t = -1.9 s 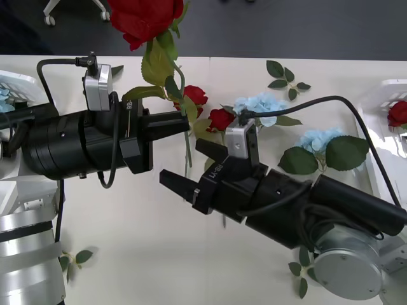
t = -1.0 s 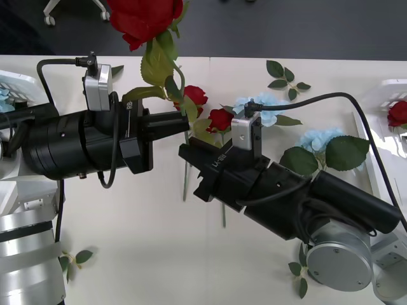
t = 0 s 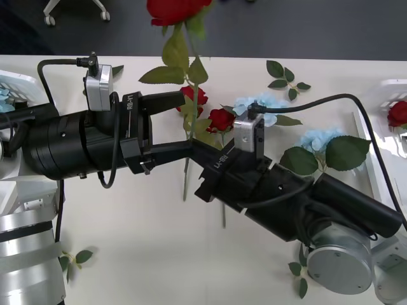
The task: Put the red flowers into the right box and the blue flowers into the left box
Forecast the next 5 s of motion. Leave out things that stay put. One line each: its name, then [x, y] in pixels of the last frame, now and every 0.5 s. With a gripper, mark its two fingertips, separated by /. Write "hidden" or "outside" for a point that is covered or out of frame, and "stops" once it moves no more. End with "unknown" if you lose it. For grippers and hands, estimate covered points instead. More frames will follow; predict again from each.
red rose: [182, 65] [257, 55] [331, 46] [376, 62] hidden hidden hidden hidden hidden hidden hidden
red rose: [189, 127] [189, 127] [189, 127] [189, 127] [189, 127] [189, 127] [189, 127] [189, 127] [189, 127] [189, 127] [187, 111]
robot's left gripper: [190, 144]/[183, 99] [187, 147]/[179, 105] [158, 140]/[143, 106] [118, 132]/[87, 114] [129, 138]/[94, 136] [157, 136]/[119, 136] [182, 134]/[147, 134] [191, 135]/[159, 134] [207, 138]/[175, 137] [200, 138]/[181, 137] [194, 133]/[194, 133]
robot's right gripper: [184, 141]/[185, 141] [246, 129]/[246, 129] [327, 118]/[327, 118] [387, 134]/[388, 134] outside outside outside outside outside outside outside

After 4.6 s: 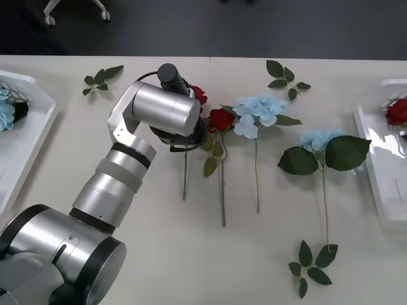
red rose: [189, 127] [186, 107] [183, 86] [172, 70] [185, 71] [185, 76] [180, 81] [176, 85] [175, 86] [174, 89] [225, 66]
robot's left gripper: [197, 137]/[185, 136] [196, 128]/[196, 128] [182, 104]/[182, 104] [170, 94]/[170, 94] [183, 104]/[183, 104] [177, 113]/[177, 112] [183, 121]/[183, 121] [183, 121]/[183, 121] [183, 121]/[183, 121] [184, 127]/[182, 115] [189, 148]/[179, 98]
robot's right gripper: outside [391, 140]/outside [334, 137]/[359, 129] [285, 139]/[307, 127] [245, 148]/[265, 134] [209, 154]/[227, 142] [193, 165]/[211, 152] [171, 164]/[190, 148] [166, 147]/[173, 142] [167, 146]/[169, 145] [181, 139]/[182, 139]

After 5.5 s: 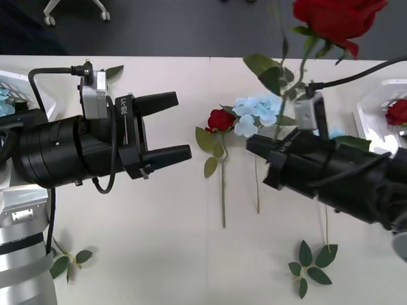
red rose: [308, 58] [398, 66] hidden hidden hidden hidden hidden hidden hidden hidden hidden
robot's left gripper: [187, 146]/[176, 100] [152, 149]/[140, 106] [90, 152]/[83, 104] [44, 172]/[37, 123] [47, 183]/[39, 137] [56, 188]/[49, 141] stops
robot's right gripper: [252, 140]/[253, 139] [365, 140]/[366, 140] outside outside outside outside outside [369, 170]/[399, 173] [304, 198]/[331, 196] [309, 198]/[336, 196] [312, 201]/[339, 199]

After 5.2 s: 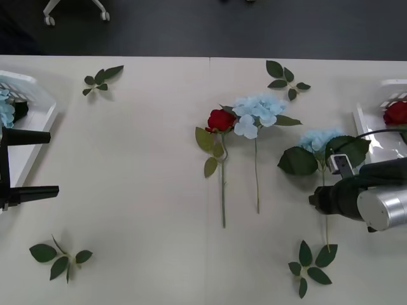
blue hydrangea with large leaves: [324, 170] [323, 170] [347, 151] [387, 91] [362, 56] [261, 33] [210, 41] [151, 48] [114, 48] [100, 45] [92, 40]
robot's left gripper: [56, 188]/[49, 141] [56, 188]/[49, 141] [56, 188]/[49, 141] [56, 188]/[49, 141] [80, 187]/[73, 141] [104, 177]/[98, 137] [130, 175]/[127, 136] [160, 171]/[156, 133] [171, 166]/[168, 144] [169, 155]/[169, 154] [168, 151]/[168, 151]
robot's right gripper: [312, 199]/[335, 198] [322, 195]/[322, 195] [349, 180]/[349, 180] [383, 127]/[383, 127] [333, 99]/[333, 99] [238, 66]/[238, 66] [193, 76]/[194, 76] [142, 89]/[142, 89] [108, 89]/[108, 89] [108, 89]/[109, 89] [100, 80]/[120, 78]

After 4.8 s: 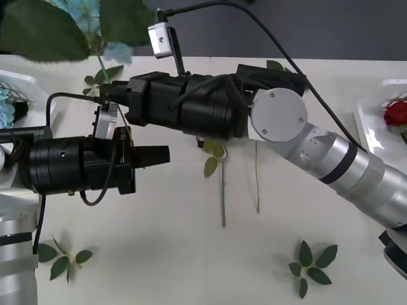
blue hydrangea with large leaves: [94, 42] [88, 38] [25, 42] hidden hidden hidden hidden [1, 114] [18, 129] [31, 140] [31, 140]
blue hydrangea with small leaves: [259, 133] [259, 133] [259, 133] [259, 133] [259, 133] [259, 133] [259, 133] [259, 132] [260, 133] [260, 131] [263, 112]
robot's left gripper: [169, 154]/[169, 153] [167, 148]/[167, 148] [131, 153]/[131, 153] [67, 156]/[67, 155] outside outside outside outside outside outside outside
robot's right gripper: [100, 86]/[109, 84] [101, 71]/[132, 69] [196, 92]/[209, 88] [270, 134]/[275, 130] [263, 149]/[291, 149] [233, 169]/[266, 171] [239, 157]/[273, 164] [239, 157]/[271, 165] [243, 159]/[273, 165] [257, 161]/[259, 162] [246, 141]/[246, 141]

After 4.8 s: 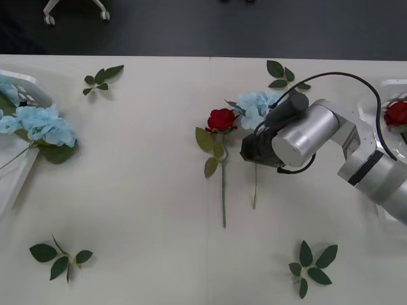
blue hydrangea with small leaves: [260, 129] [268, 86] [261, 62] [254, 38] [199, 38] [128, 50] [117, 52] [119, 51] [111, 50] hidden hidden
robot's left gripper: outside [7, 142]/outside [34, 164]/[33, 139] [74, 162]/[72, 130] [124, 161]/[121, 129] [157, 153]/[149, 123] [159, 140]/[157, 133] [158, 136]/[158, 136] [145, 131]/[145, 130] [96, 138]/[96, 138] [17, 152]/[17, 152]
robot's right gripper: [252, 156]/[252, 156] [262, 117]/[262, 117] [269, 85]/[269, 85] [249, 72]/[249, 72] [197, 67]/[197, 67] [128, 95]/[128, 95] [124, 99]/[124, 98] [118, 103]/[128, 94] [130, 103]/[152, 87] [186, 114]/[198, 106] [198, 106]/[218, 118]

